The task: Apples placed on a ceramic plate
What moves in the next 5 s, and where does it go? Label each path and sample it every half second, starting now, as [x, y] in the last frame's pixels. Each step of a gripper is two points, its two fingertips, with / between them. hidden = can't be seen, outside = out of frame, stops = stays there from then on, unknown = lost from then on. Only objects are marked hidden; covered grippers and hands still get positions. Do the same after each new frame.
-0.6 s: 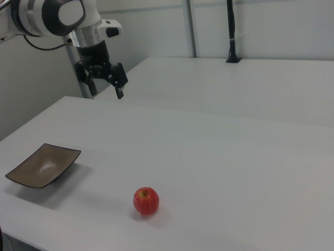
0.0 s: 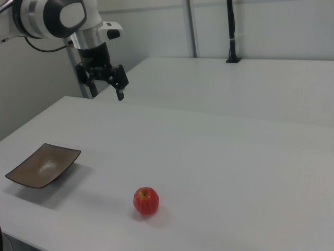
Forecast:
red apple: [146, 201] [146, 201] [146, 201] [146, 201] [146, 201] [146, 201] [146, 201] [147, 201] [148, 201] [145, 191] [137, 161]
gripper: [121, 99]/[97, 96] [121, 99]/[97, 97] [119, 101]/[93, 101] [123, 120]/[95, 121] [147, 146]/[119, 149] [155, 172]/[128, 175] [156, 186]/[128, 190] [160, 200]/[133, 204] [163, 204]/[137, 209] [161, 204]/[140, 208] [159, 176]/[137, 180]

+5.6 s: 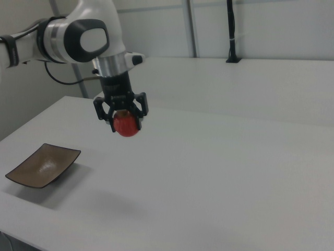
red apple: [126, 123] [89, 118] [66, 125] [55, 141] [43, 157] [46, 163] stops
gripper: [139, 129]/[116, 131] [104, 122]/[83, 124] [64, 129]/[44, 130] [50, 150]/[32, 150] [53, 163]/[36, 162] [55, 168]/[39, 168] [59, 155]/[38, 155] [67, 123]/[46, 123] [87, 98]/[68, 95] [116, 99]/[95, 94] [127, 98]/[103, 96]

